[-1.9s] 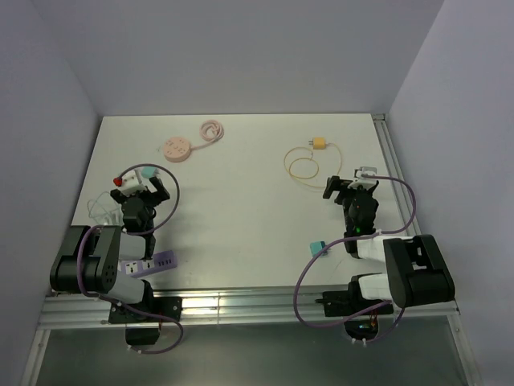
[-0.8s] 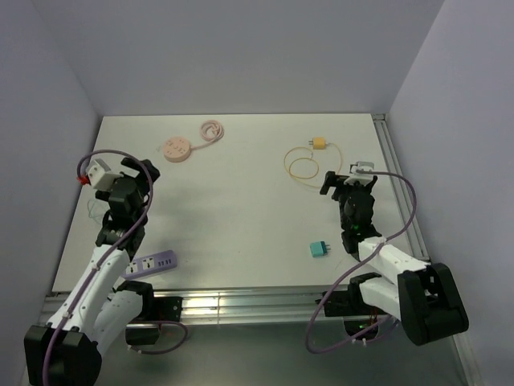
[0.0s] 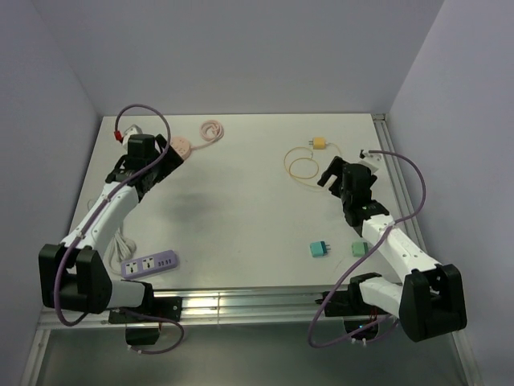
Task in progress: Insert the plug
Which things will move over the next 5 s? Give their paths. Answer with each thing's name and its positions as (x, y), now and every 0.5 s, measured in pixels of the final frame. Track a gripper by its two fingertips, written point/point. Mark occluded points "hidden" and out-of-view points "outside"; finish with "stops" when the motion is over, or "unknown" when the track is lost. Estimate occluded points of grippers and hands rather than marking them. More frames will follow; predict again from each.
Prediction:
light teal charger with cable: hidden hidden (149, 172) (147, 173) (148, 178) (168, 167) (211, 183) (229, 188) (233, 186) (249, 188) (260, 205)
robot's left gripper: (158, 175)/(179, 159) (139, 170)/(152, 152) (137, 179)/(147, 162) (140, 181)/(149, 167) (143, 179)/(148, 170) (157, 168)/(162, 158) (206, 182)/(211, 173) (224, 185)/(228, 177) (228, 184)/(232, 176) (215, 192)/(227, 182) (225, 178)/(234, 181)
robot's right gripper: (325, 174)/(348, 185) (319, 177)/(342, 188) (311, 182)/(335, 190) (310, 183)/(334, 190) (302, 186)/(327, 192) (275, 188)/(299, 188) (238, 191)/(256, 180) (221, 199)/(240, 188) (229, 188)/(236, 186) (245, 195)/(252, 190) (260, 210)/(264, 203)

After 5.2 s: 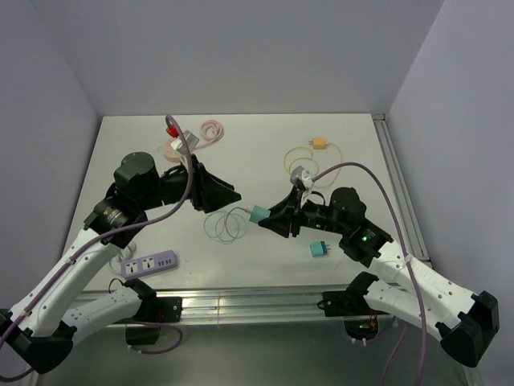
light teal charger with cable: (260, 216) (260, 222) (260, 225) (259, 221) (258, 220) (256, 212) (220, 170) (183, 135) (170, 130) (159, 141) (160, 145)
robot's left gripper: (233, 187)/(240, 195) (248, 211)/(250, 223) (250, 214)/(252, 225) (253, 218)/(254, 225) (254, 218)/(255, 226) (254, 214)/(256, 220) (211, 155)/(218, 155) (174, 131)/(180, 126) (167, 131)/(172, 125) (154, 142)/(159, 137) (157, 149)/(162, 143)
robot's right gripper: (259, 221)/(262, 214) (260, 229)/(260, 222) (260, 229)/(260, 222) (259, 227)/(258, 220) (257, 227)/(256, 219) (256, 223)/(255, 215) (269, 194)/(290, 187) (273, 193)/(297, 191) (270, 198)/(293, 197) (270, 202)/(292, 200) (269, 207)/(291, 206)

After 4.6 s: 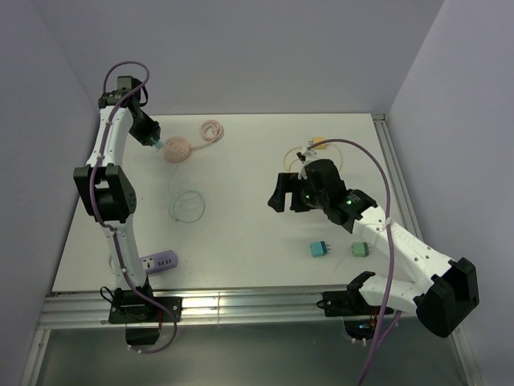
light teal charger with cable: (157, 143) (161, 146) (166, 148) (167, 148) (168, 149) (168, 149) (167, 150) (166, 153) (163, 157) (161, 161) (162, 165)
round pink power socket: (177, 149) (177, 149) (177, 149) (177, 149) (177, 149) (177, 149) (177, 150) (176, 152) (172, 156) (169, 160) (169, 163)
robot's left gripper: (152, 144)/(158, 139) (159, 151)/(164, 146) (162, 150)/(166, 144) (163, 148)/(167, 142) (163, 150)/(168, 145) (163, 151)/(167, 145) (163, 151)/(167, 146) (163, 153)/(168, 148) (158, 161)/(163, 156) (156, 164)/(161, 159) (157, 169)/(162, 164)

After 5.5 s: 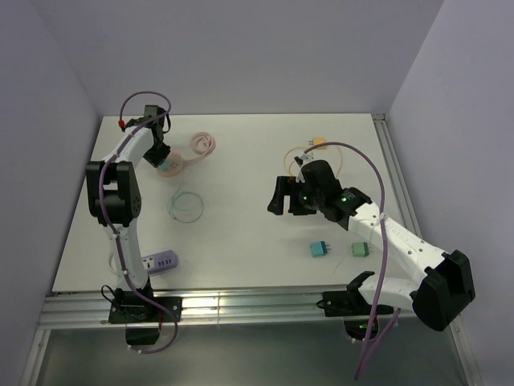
robot's left gripper: (158, 167)/(163, 162) (158, 176)/(170, 166) (152, 168)/(167, 155) (149, 165)/(164, 150) (184, 179)/(199, 168) (202, 180)/(218, 172) (204, 189)/(220, 181) (204, 192)/(220, 185) (206, 194)/(220, 187) stops
robot's right gripper: (269, 208)/(291, 208) (269, 208)/(291, 208) (270, 206)/(292, 207) (293, 211)/(318, 218) (306, 234)/(329, 246) (309, 238)/(332, 249) (306, 235)/(328, 242) (304, 240)/(326, 244) (307, 241)/(325, 244) (308, 240)/(322, 244) (303, 237)/(321, 244)

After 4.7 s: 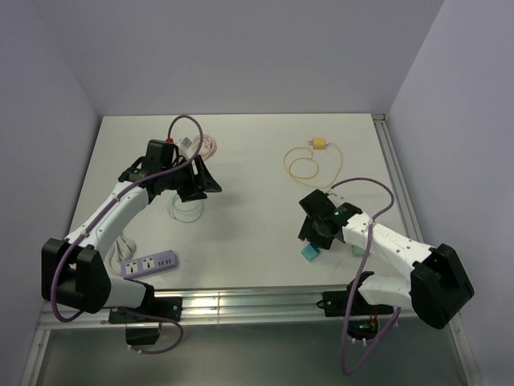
teal two-tone plug adapter: (311, 252) (311, 252) (311, 252) (308, 252) (297, 231) (289, 217) (291, 207) (285, 212) (279, 210) (274, 199) (269, 196)
robot's left gripper: (207, 196)/(221, 189) (207, 196)/(221, 189) (207, 196)/(221, 189) (208, 197)/(222, 191) (204, 193)/(219, 187) (205, 192)/(219, 188) (205, 197)/(226, 189) (224, 193)/(245, 189) (229, 194)/(249, 190) (246, 191)/(259, 191) (257, 195)/(267, 197)
robot's right gripper: (303, 239)/(316, 244) (303, 239)/(325, 248) (304, 243)/(323, 255) (304, 247)/(315, 254) (293, 226)/(304, 233) (286, 209)/(295, 215) (289, 201)/(299, 206) (282, 205)/(291, 209) (275, 203)/(283, 208) (272, 191)/(277, 201) (266, 187)/(271, 198)

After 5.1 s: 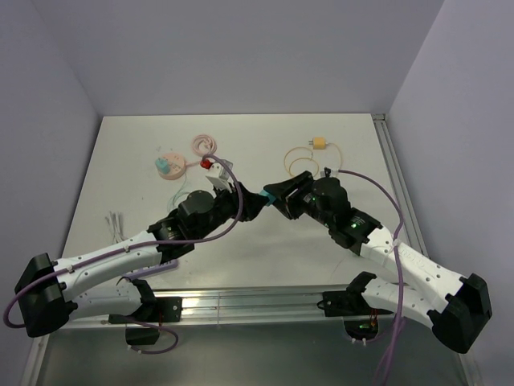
teal two-tone plug adapter: (268, 196) (266, 197) (264, 197) (263, 198) (256, 194) (232, 177) (195, 149) (185, 147) (175, 146) (169, 147) (169, 153)
robot's left gripper: (259, 195)/(268, 197) (260, 196)/(267, 198) (260, 196)/(268, 198) (261, 196)/(267, 198) (259, 196)/(265, 198) (226, 177)/(232, 176) (189, 151)/(195, 147) (165, 142)/(169, 135) (171, 143)/(174, 137) (167, 152)/(170, 146) (167, 156)/(170, 151)
robot's right gripper: (265, 187)/(269, 198) (262, 189)/(266, 200) (261, 189)/(266, 200) (261, 189)/(265, 201) (258, 188)/(264, 202) (279, 180)/(294, 196) (292, 192)/(312, 205) (294, 200)/(315, 211) (294, 205)/(315, 216) stops

